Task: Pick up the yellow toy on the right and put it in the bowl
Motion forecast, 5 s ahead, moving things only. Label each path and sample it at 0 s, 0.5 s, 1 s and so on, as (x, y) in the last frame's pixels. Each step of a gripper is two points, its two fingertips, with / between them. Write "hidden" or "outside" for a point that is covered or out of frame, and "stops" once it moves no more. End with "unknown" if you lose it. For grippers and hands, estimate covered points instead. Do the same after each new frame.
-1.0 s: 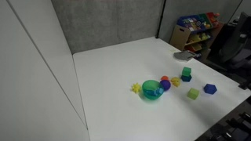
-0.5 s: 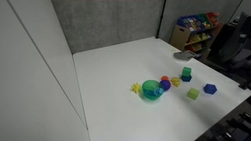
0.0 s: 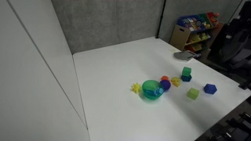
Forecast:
yellow rubber duck: (176, 81) (176, 81) (176, 81) (176, 81) (176, 81) (176, 81) (176, 81) (176, 81) (177, 81) (178, 78) (178, 69)
gripper: (241, 43)/(228, 44) (220, 47)/(207, 48) (208, 57)/(194, 58) (201, 66)/(188, 67) (195, 71)/(183, 72) (191, 73)/(179, 74) (187, 78)/(176, 79) (184, 81)/(173, 82) (180, 82)/(174, 82) (181, 79)/(175, 80) (181, 69)/(175, 69)

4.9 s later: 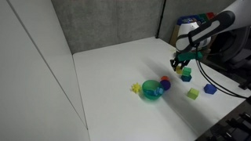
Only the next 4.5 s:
yellow rubber duck: (179, 70) (175, 66) (169, 75) (165, 82) (161, 88) (154, 90) stops
gripper: (181, 70)/(175, 71) (177, 66)/(171, 67) (171, 74)/(165, 76) (167, 80)/(161, 83) (167, 83)/(158, 87) (171, 79)/(160, 85) (182, 68)/(170, 73) (198, 58)/(185, 62) (217, 50)/(203, 54) (234, 35)/(219, 37)

